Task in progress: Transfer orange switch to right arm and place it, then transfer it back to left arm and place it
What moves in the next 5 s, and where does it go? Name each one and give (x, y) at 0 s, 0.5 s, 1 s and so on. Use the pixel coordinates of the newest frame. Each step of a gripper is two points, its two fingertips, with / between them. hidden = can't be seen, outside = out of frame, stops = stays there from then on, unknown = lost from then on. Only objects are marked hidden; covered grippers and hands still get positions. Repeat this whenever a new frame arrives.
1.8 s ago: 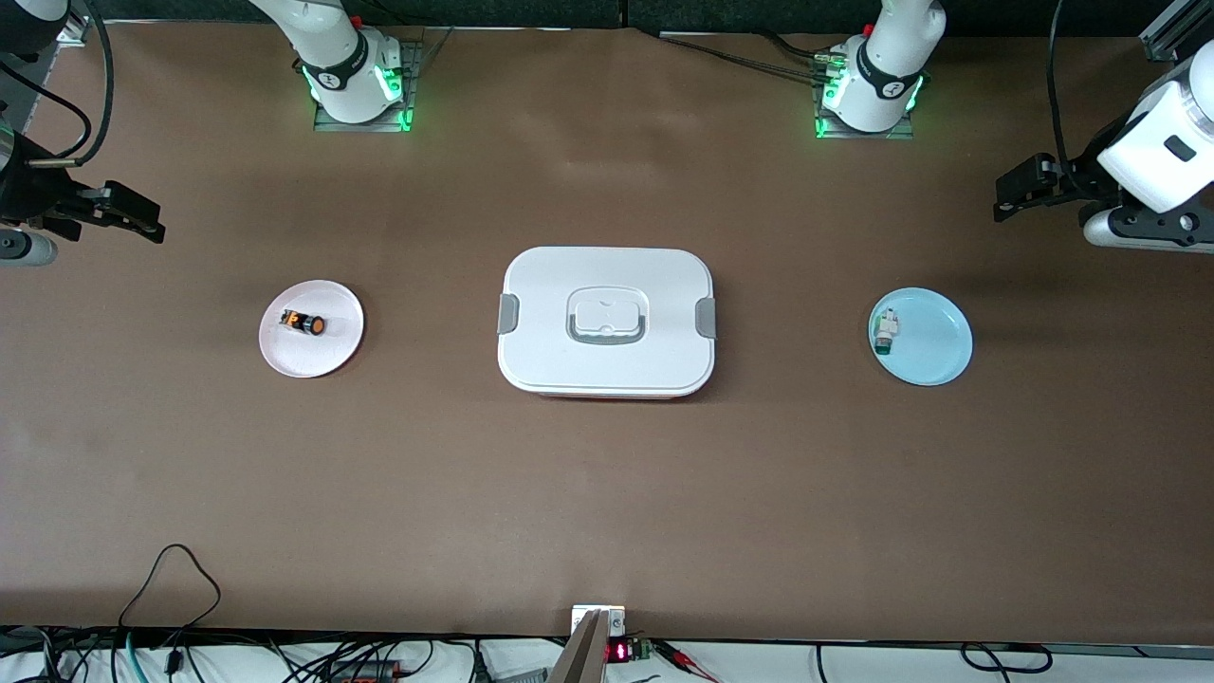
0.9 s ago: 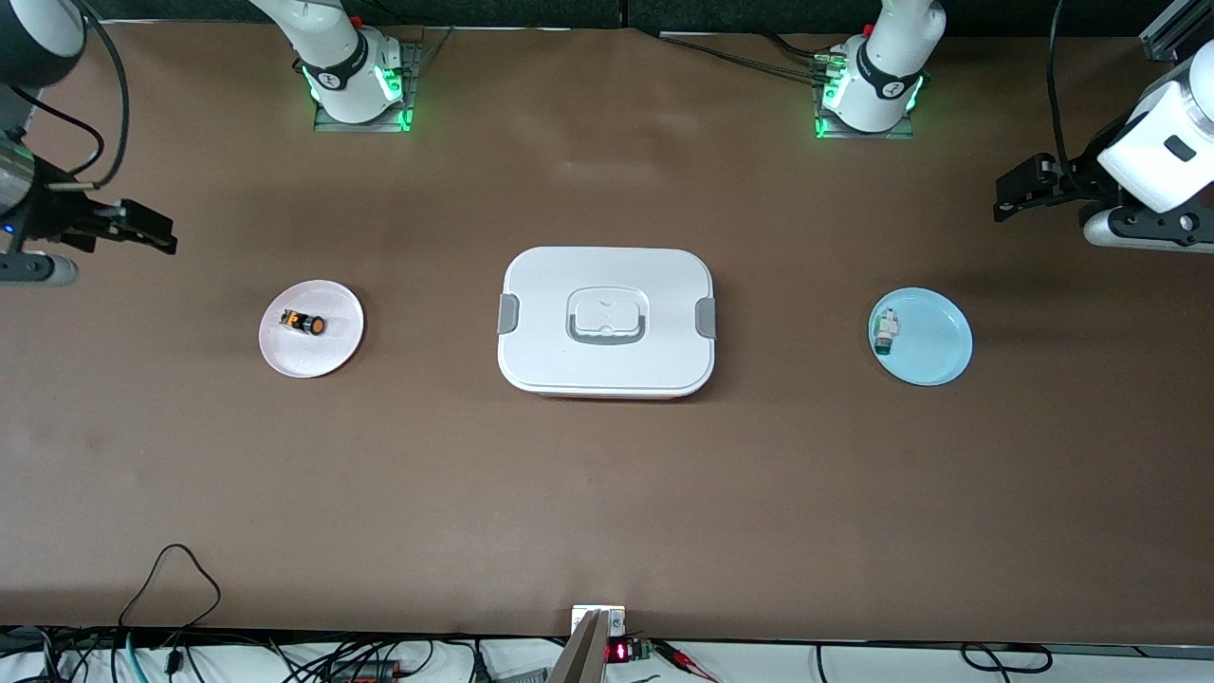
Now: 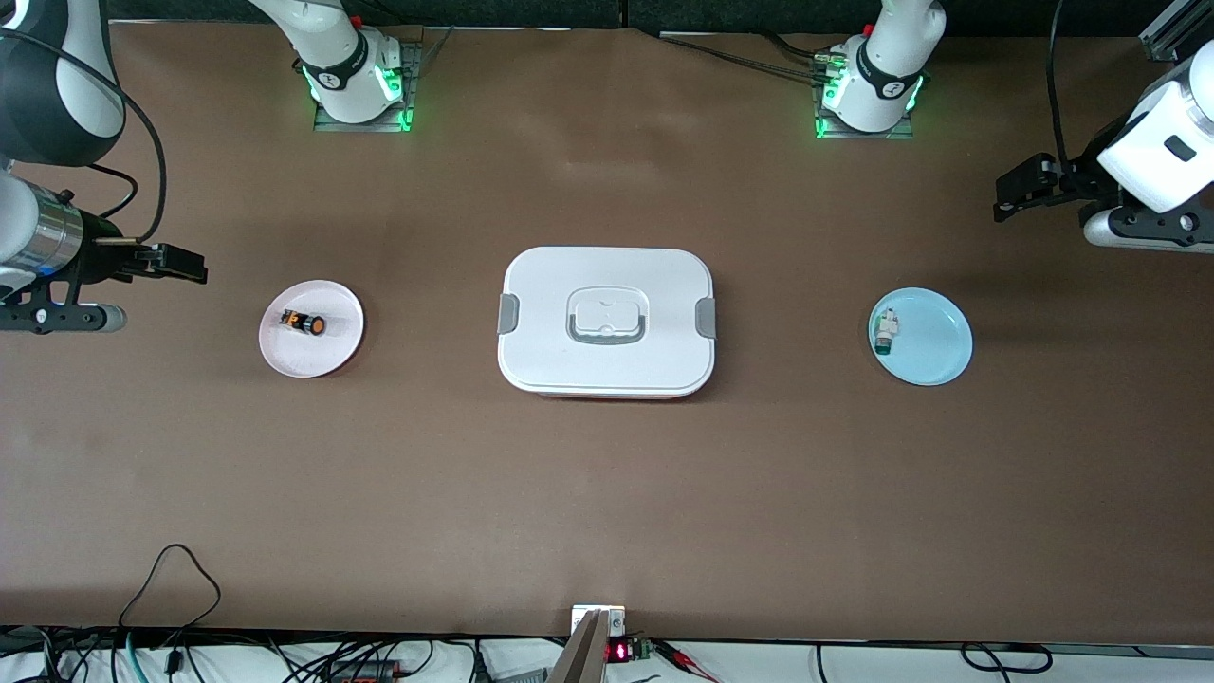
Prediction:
robot's right gripper: (133, 274)/(201, 276) (150, 297)/(217, 297) (196, 318)/(259, 316) (221, 323)/(275, 325) (258, 331)/(307, 334) (280, 334)/(326, 338) (273, 328)/(318, 333) (272, 322)/(317, 327) stops

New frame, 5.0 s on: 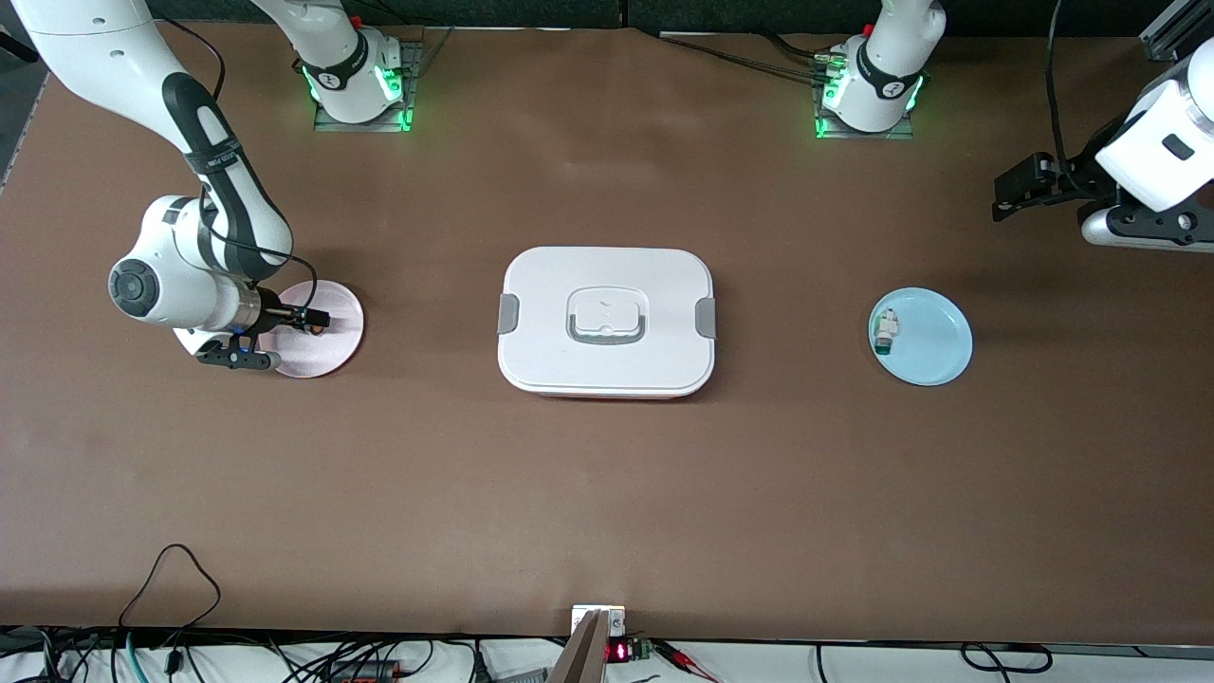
orange and black switch: (303, 323) (303, 323) (303, 323) (298, 325) (292, 327) (286, 330) (314, 313) (355, 290) (422, 259) (462, 247) (501, 255)
robot's left gripper: (996, 214)/(1074, 220) (996, 214)/(1074, 219) (996, 214)/(1074, 219) (996, 214)/(1074, 219) (996, 214)/(1074, 219) (996, 214)/(1074, 219) (996, 214)/(1074, 219) (996, 214)/(1074, 219) (996, 214)/(1074, 219) (937, 172)/(1002, 186) (873, 161)/(899, 178)
robot's right gripper: (280, 316)/(323, 321) (279, 320)/(322, 326) (282, 320)/(325, 327) (290, 321)/(324, 326) (296, 325)/(329, 328) (268, 335)/(305, 332) (274, 333)/(318, 319) (337, 317)/(379, 281) (420, 292)/(447, 240) (471, 272)/(485, 212) (516, 283)/(517, 220)

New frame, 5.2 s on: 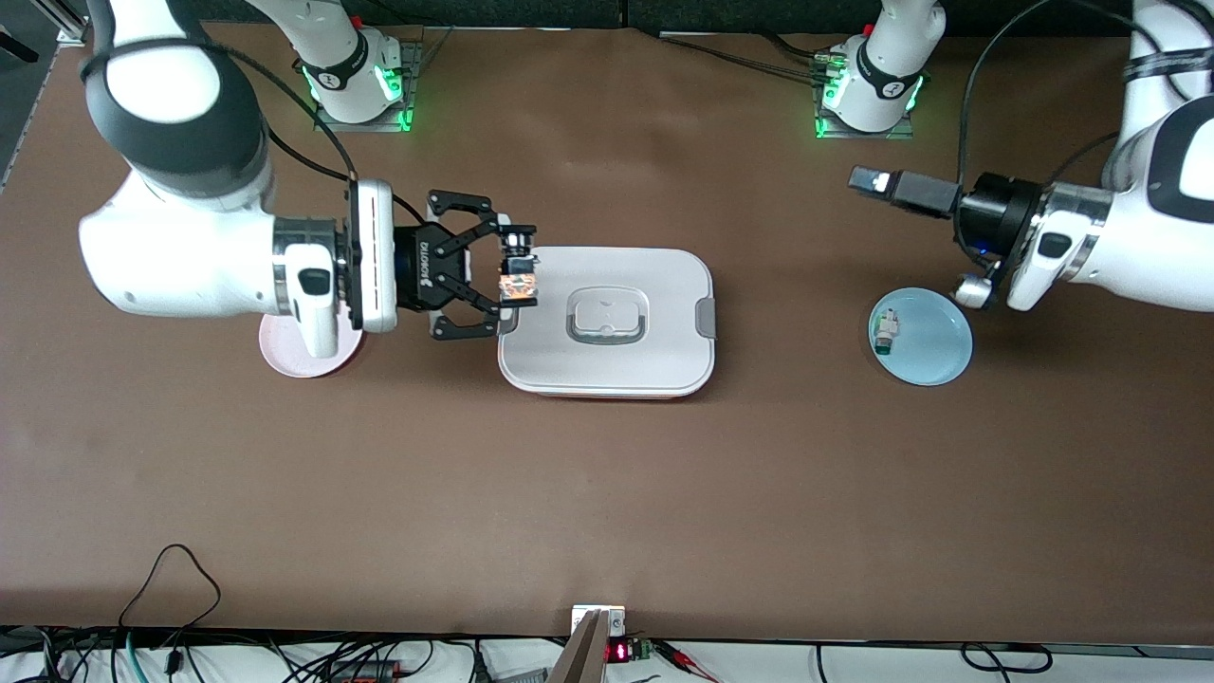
orange and black switch: (518, 269) (601, 277) (674, 261) (677, 260) (674, 260) (673, 260) (675, 260) (676, 259) (679, 258) (690, 265) (724, 245)
robot's left gripper: (851, 173)/(860, 183) (778, 228)/(771, 223) (671, 240)/(672, 233) (686, 261)/(684, 254) (686, 278)/(684, 270) (655, 276)/(657, 268) (659, 282)/(659, 274) (658, 279)/(658, 274) (659, 278)/(659, 273) (668, 282)/(669, 276) (704, 252)/(713, 254)
robot's right gripper: (535, 299)/(534, 235) (615, 310)/(615, 248) (690, 291)/(696, 230) (688, 295)/(695, 234) (687, 295)/(695, 235) (687, 296)/(694, 236) (687, 296)/(694, 236) (688, 295)/(696, 235) (689, 295)/(697, 234) (677, 308)/(689, 228) (585, 381)/(607, 309)

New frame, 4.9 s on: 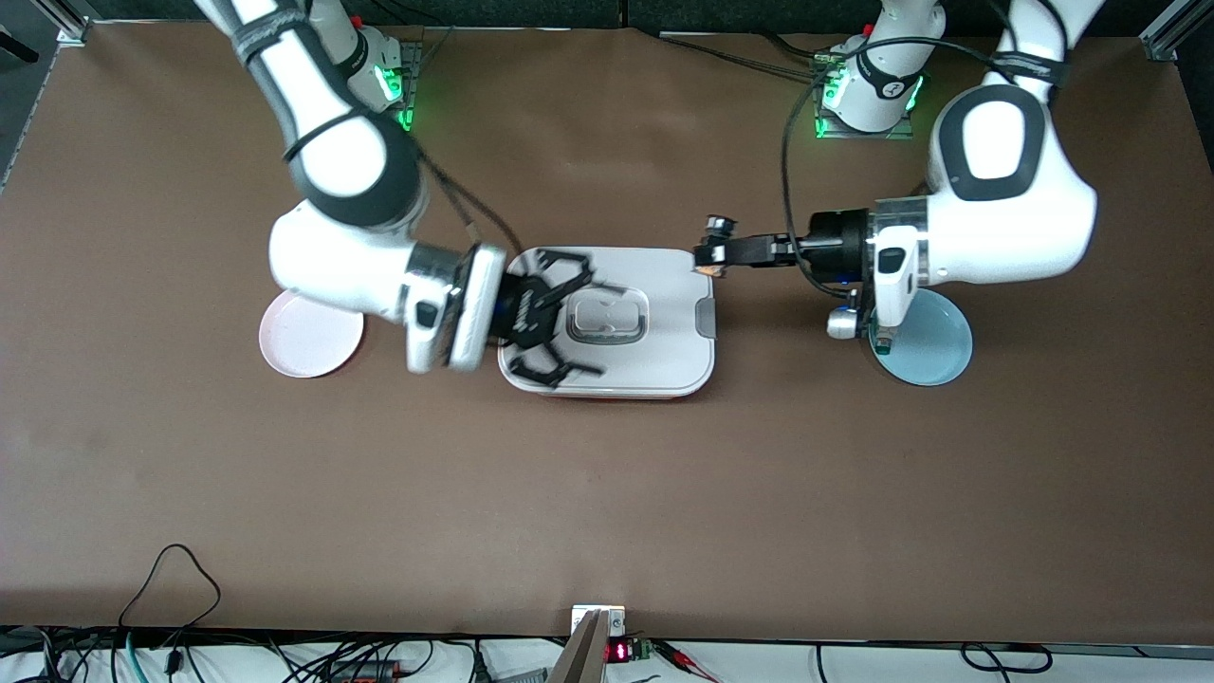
orange and black switch: (713, 247) (812, 231) hidden (956, 317) (939, 326) (935, 337) stops
robot's left gripper: (694, 256)/(702, 257) (793, 233)/(804, 248) (875, 242)/(882, 263) (941, 292)/(942, 312) (934, 317)/(936, 336) (929, 332)/(931, 349) (927, 333)/(929, 350) (925, 332)/(927, 349) (923, 319)/(927, 354) (931, 317)/(938, 363) (959, 316)/(970, 367)
robot's right gripper: (601, 370)/(621, 297) (508, 412)/(538, 353) (427, 386)/(470, 353) (320, 310)/(378, 303) (190, 257)/(265, 259) (68, 276)/(145, 290) (78, 288)/(153, 296) (89, 266)/(162, 272) (91, 249)/(164, 252) stops

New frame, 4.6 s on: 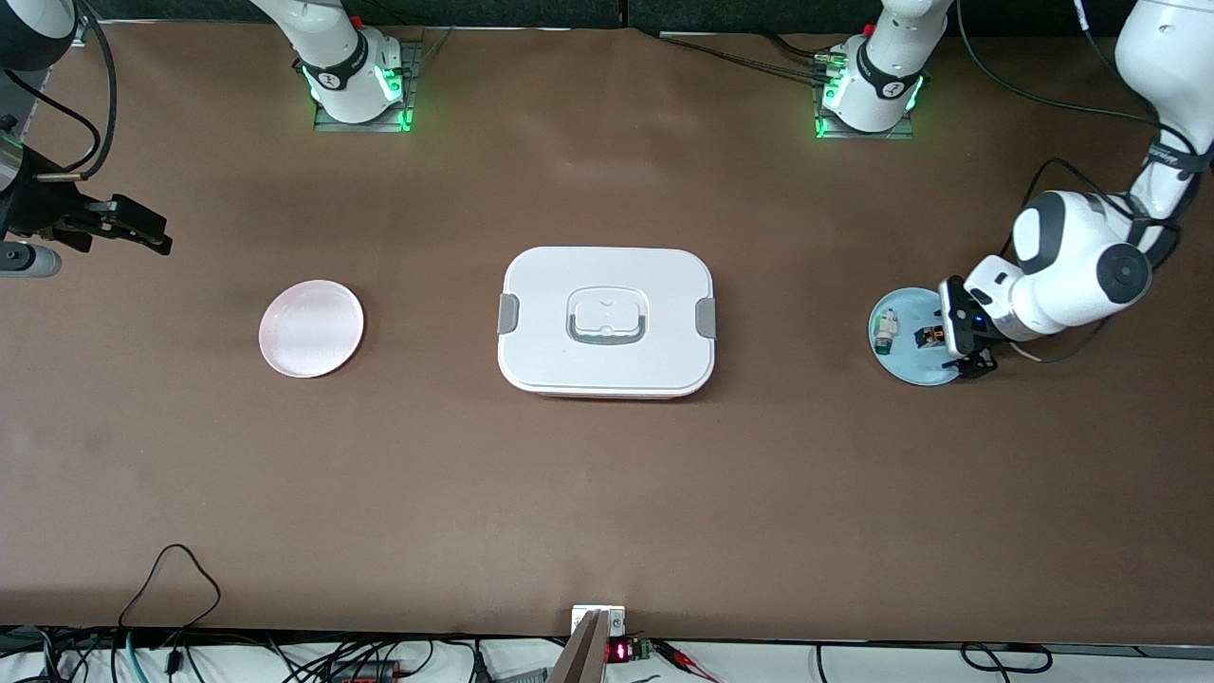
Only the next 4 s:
robot's left gripper: (939, 317)/(946, 364) (963, 314)/(980, 365) (958, 304)/(999, 349) (986, 288)/(1051, 318) (1003, 248)/(1077, 266) (1004, 224)/(1081, 238) (1001, 220)/(1079, 235) (1008, 203)/(1086, 217) (1005, 207)/(1082, 220)

